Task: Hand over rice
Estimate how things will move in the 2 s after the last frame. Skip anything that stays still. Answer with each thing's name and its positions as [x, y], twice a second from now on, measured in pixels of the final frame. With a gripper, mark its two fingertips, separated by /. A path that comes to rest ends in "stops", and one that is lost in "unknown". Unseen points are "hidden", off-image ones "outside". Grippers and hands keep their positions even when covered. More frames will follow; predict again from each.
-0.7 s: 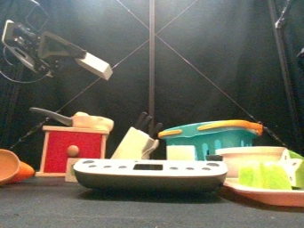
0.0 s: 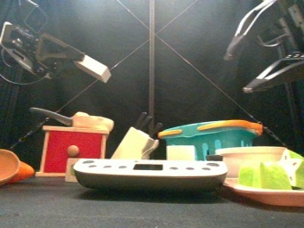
white rice box: [92, 68] [91, 68] [90, 63] [101, 52] [119, 54]
left gripper: [84, 58]/[81, 64] [82, 57]/[79, 64] [81, 52]/[78, 60] [90, 40]/[87, 49] [109, 41]/[105, 50]
right gripper: [227, 59]/[244, 90] [192, 41]/[202, 68] [164, 30]/[168, 53] [152, 38]/[156, 60] [133, 40]/[138, 62]

